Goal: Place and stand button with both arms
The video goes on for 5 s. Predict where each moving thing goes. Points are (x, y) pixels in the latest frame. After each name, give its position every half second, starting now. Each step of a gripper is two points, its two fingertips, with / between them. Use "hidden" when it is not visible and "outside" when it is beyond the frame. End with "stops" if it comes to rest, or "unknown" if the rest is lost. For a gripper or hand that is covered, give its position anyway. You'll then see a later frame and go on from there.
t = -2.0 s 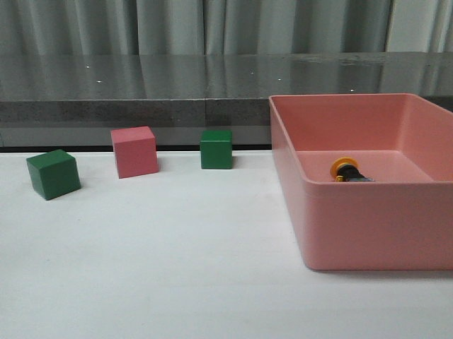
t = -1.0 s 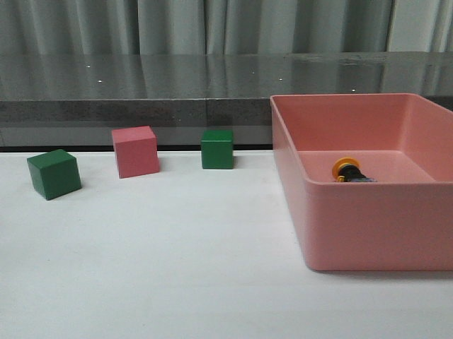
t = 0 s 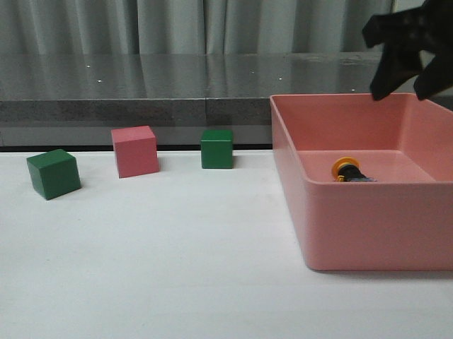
yellow-capped push button: (352, 175) (354, 177) (352, 161) (185, 82) (131, 197) (140, 218) (142, 222) stops
robot's right gripper: (372, 94)/(410, 94) (335, 180)/(377, 176) (338, 176)/(363, 174) (185, 106)/(199, 88) (141, 218)/(147, 195) (138, 222)/(149, 190) (202, 31)/(202, 31) outside outside outside outside

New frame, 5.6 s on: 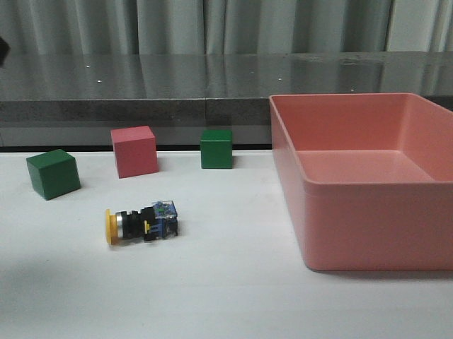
yellow-capped push button: (142, 222) (142, 222) (142, 222) (142, 222) (142, 222) (138, 172) (130, 111) (130, 145) (130, 180) (112, 194) (99, 190)
robot's left gripper: outside (98, 167)/(114, 196) (113, 176)/(132, 199) (126, 213)/(134, 247) (134, 232)/(141, 257) (134, 203)/(138, 217) (66, 96)/(64, 108) (84, 142)/(79, 158) (120, 178)/(113, 196) (102, 191)/(92, 209) (90, 168)/(78, 185)

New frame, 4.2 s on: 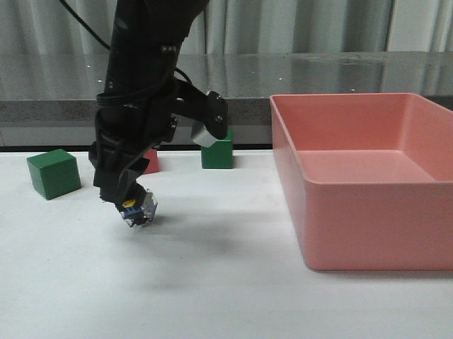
yellow-capped push button: (130, 194) (101, 194) (98, 187) (98, 198) (98, 209) (96, 216) stops
robot's left gripper: (120, 178)/(113, 195) (92, 174)/(80, 192) (90, 167)/(78, 185) (90, 183)/(78, 201) (92, 192)/(79, 211) (95, 188)/(76, 216) (89, 164)/(73, 192) outside outside outside outside

